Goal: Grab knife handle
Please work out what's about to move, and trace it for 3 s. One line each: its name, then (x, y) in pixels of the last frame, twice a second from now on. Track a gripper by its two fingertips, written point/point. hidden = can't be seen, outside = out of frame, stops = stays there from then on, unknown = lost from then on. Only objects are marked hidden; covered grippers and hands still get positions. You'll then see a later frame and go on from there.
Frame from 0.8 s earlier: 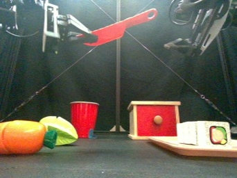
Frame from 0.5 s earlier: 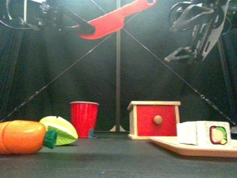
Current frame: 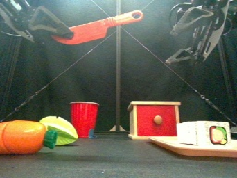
red plastic knife: (94, 30) (101, 46) (107, 57) (110, 59) stops
left gripper: (73, 36)/(71, 34) (77, 50)/(75, 48) (81, 60)/(79, 59) (86, 62)/(84, 60) (86, 62)/(84, 60) (86, 61)/(84, 61) (87, 56)/(82, 65)
right gripper: (171, 33)/(166, 62) (160, 35)/(153, 61) (149, 38)/(142, 62) (139, 46)/(133, 67) (135, 51)/(131, 64) (134, 58)/(133, 61) (134, 59)/(133, 61)

